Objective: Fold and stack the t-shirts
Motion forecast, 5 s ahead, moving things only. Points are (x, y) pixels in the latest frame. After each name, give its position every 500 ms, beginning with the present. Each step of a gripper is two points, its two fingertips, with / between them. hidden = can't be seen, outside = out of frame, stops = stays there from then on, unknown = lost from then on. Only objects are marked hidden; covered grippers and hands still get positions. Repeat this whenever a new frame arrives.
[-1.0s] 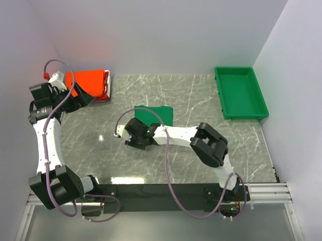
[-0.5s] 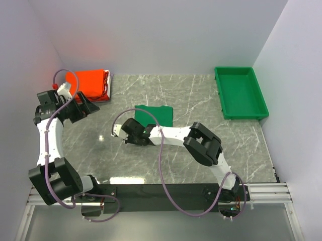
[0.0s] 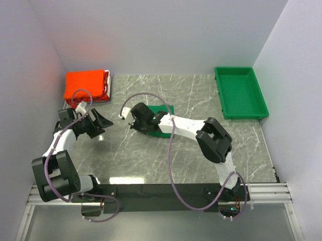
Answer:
folded green t-shirt: (154, 121) (154, 121) (154, 121) (153, 120) (148, 114) (136, 92) (118, 77) (111, 72) (104, 67) (91, 74) (85, 81)
robot's left gripper: (105, 130)/(113, 123) (127, 127)/(133, 118) (140, 124)/(146, 114) (143, 118)/(147, 111) (141, 111)/(142, 110) (128, 83)/(130, 83) (113, 69)/(114, 69) (109, 65)/(110, 65) (99, 58)/(100, 58) (83, 68)/(84, 67) (69, 80)/(77, 77)
robot's right gripper: (140, 129)/(140, 129) (139, 127)/(139, 127) (138, 126)/(138, 126) (136, 122)/(136, 122) (143, 119)/(151, 112) (164, 109)/(173, 102) (166, 109)/(174, 103) (166, 111)/(174, 105) stops

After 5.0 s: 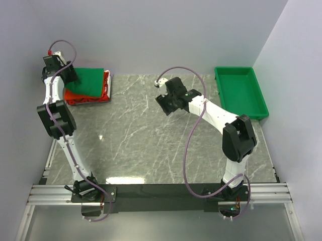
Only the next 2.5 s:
robot's left gripper: (68, 80)/(78, 77) (55, 73)/(63, 72) (63, 91)/(66, 91) (57, 99)/(64, 98) (63, 90)/(82, 91) (102, 124)/(118, 129)
robot's right gripper: (164, 111)/(171, 105) (164, 111)/(171, 105) (166, 115)/(173, 109) (171, 119)/(178, 113) (187, 121)/(198, 116) (195, 133)/(207, 129)

